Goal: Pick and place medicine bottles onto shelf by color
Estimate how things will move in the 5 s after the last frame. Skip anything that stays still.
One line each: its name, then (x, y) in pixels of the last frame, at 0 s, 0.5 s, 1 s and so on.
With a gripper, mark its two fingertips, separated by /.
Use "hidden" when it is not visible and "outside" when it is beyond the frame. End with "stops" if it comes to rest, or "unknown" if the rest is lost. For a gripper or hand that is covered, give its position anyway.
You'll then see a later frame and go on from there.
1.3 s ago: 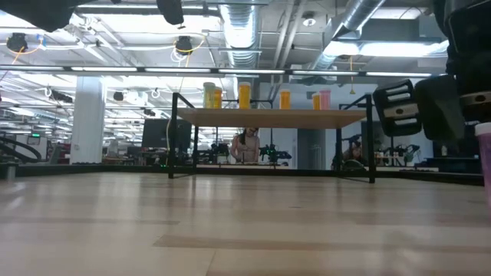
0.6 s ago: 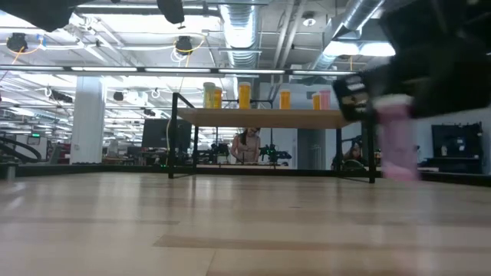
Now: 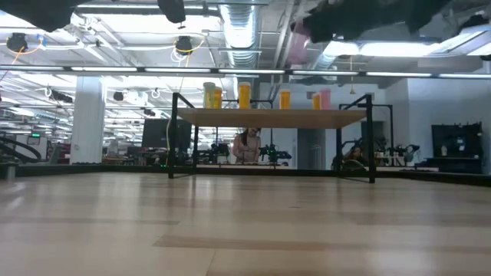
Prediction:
pink medicine bottle: (299, 44) (293, 55) (288, 80) (287, 92) (289, 94) stops
robot's left gripper: outside outside outside outside outside outside outside (194, 10)/outside (147, 37)/(148, 27) (133, 38)/(131, 33) (130, 64)/(130, 64)
robot's right gripper: (305, 28)/(295, 33) (295, 43)/(294, 47) (286, 67)/(286, 70) (285, 81)/(285, 83) (287, 85)/(288, 88) (287, 84)/(288, 86) (292, 64)/(294, 68) (335, 13)/(334, 17) (383, 36)/(382, 36) (400, 10)/(400, 10) (382, 56)/(382, 56)

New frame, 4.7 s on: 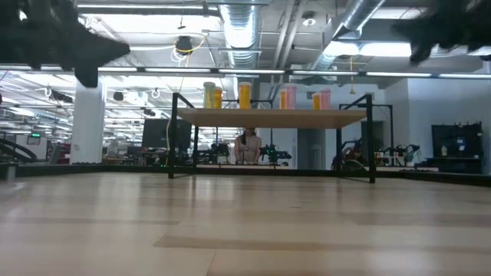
robot's left gripper: (129, 49)/(129, 47) (130, 63)/(130, 63) stops
robot's right gripper: (392, 20)/(392, 21) (380, 67)/(380, 67) (381, 74)/(380, 75) stops

